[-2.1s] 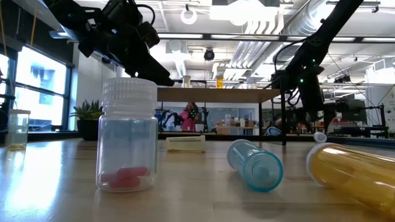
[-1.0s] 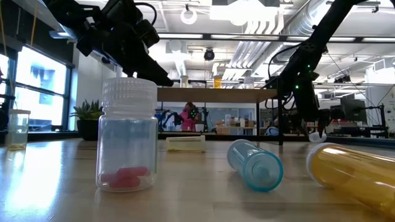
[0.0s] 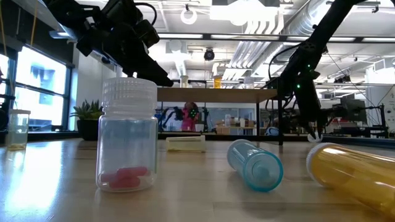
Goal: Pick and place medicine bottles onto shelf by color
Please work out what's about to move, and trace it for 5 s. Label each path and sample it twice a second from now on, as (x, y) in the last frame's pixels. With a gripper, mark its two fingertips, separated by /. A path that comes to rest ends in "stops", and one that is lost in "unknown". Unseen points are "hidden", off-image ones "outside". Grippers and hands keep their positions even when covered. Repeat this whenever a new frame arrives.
robot's right gripper: (316, 138)/(319, 138) (315, 116)/(318, 116) (289, 75)/(292, 76) (280, 53)/(282, 53) (293, 86)/(295, 86) (299, 103)/(301, 103) (299, 107)/(306, 106) (299, 112)/(305, 111) (295, 113)/(301, 112) (295, 118)/(303, 117) (300, 122)/(300, 122)

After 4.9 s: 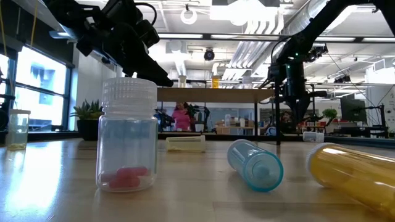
robot's right gripper: (299, 121)/(301, 121) (301, 124)/(301, 124) (302, 109)/(302, 109) (307, 115)/(307, 115) (290, 116)/(290, 116) (297, 124)/(297, 124) (302, 128)/(302, 128) (304, 131)/(304, 131) (318, 130)/(318, 130) (321, 125)/(321, 125) (310, 104)/(310, 104)

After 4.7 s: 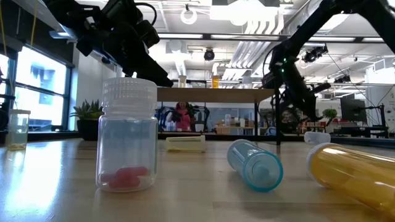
robot's right gripper: (315, 119)/(315, 119) (308, 96)/(308, 96) (311, 92)/(311, 92) (317, 104)/(317, 104) (310, 111)/(310, 111) (307, 111)/(307, 111) (307, 111)/(308, 111) (307, 120)/(321, 123) (311, 128)/(326, 131) (308, 143)/(323, 144) (315, 146)/(322, 147)

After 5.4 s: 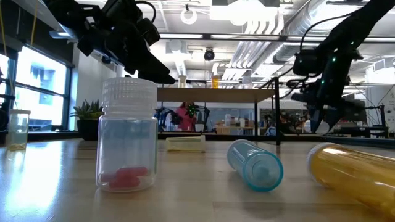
small clear bottle with white cap: (317, 127) (307, 99) (292, 70) (275, 43) (251, 42) (225, 44) (205, 46) (190, 52) (184, 55) stops
robot's left gripper: (174, 82)/(169, 74) (180, 73)/(176, 63) (184, 63)/(182, 51) (185, 59)/(185, 43) (185, 61)/(185, 42) (183, 65)/(184, 46) (181, 63)/(182, 42) (174, 69)/(175, 48) (178, 63)/(178, 42) (180, 65)/(180, 47) (180, 64)/(181, 51)
robot's right gripper: (314, 132)/(322, 133) (303, 103)/(309, 106) (289, 74)/(294, 79) (271, 46)/(273, 51) (246, 48)/(246, 50) (227, 59)/(227, 56) (206, 71)/(204, 62) (188, 64)/(183, 53) (186, 64)/(182, 54) (185, 61)/(181, 51) (185, 64)/(179, 47)

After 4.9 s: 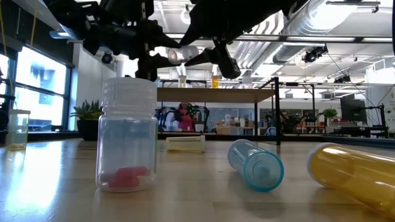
small clear bottle with white cap: (183, 54) (183, 62) (185, 62) (187, 50) (190, 38) (192, 26) (193, 18) (193, 15) (193, 16) (193, 18) (206, 31)
robot's left gripper: (180, 63)/(180, 50) (181, 70)/(183, 60) (183, 69)/(185, 62) (185, 62)/(188, 55) (191, 43)/(193, 37) (192, 38)/(193, 32) (193, 30)/(194, 25) (193, 25)/(195, 20) (193, 27)/(194, 22) (193, 29)/(194, 23) (189, 43)/(193, 36)
robot's right gripper: (185, 64)/(179, 48) (195, 62)/(193, 46) (201, 59)/(207, 47) (195, 25)/(205, 17) outside outside/(192, 3) outside (192, 4)/(191, 15) (192, 6)/(192, 13) (193, 8)/(193, 15) (201, 20)/(202, 24)

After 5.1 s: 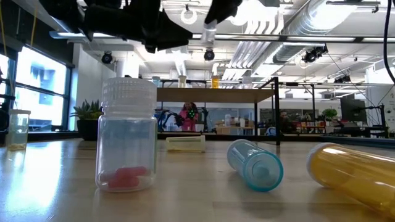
small clear bottle with white cap: (209, 34) (233, 50) (244, 65) (250, 75) (249, 78) stops
robot's left gripper: (189, 42)/(193, 36) (178, 34)/(182, 28) (175, 32)/(178, 26) (175, 32)/(178, 26) (175, 33)/(178, 27) (175, 33)/(178, 27) (162, 41)/(164, 33) (137, 54)/(135, 43) (97, 81)/(90, 72) (52, 93)/(50, 82) (37, 95)/(37, 85)
robot's right gripper: (207, 24)/(208, 28) (229, 43)/(230, 45) (246, 59)/(248, 61) (248, 75)/(251, 77) (246, 75)/(249, 77) (245, 75)/(250, 78) (242, 59)/(247, 63) (239, 49)/(241, 54) (232, 55)/(235, 59) (219, 61)/(224, 65) (218, 60)/(223, 64)

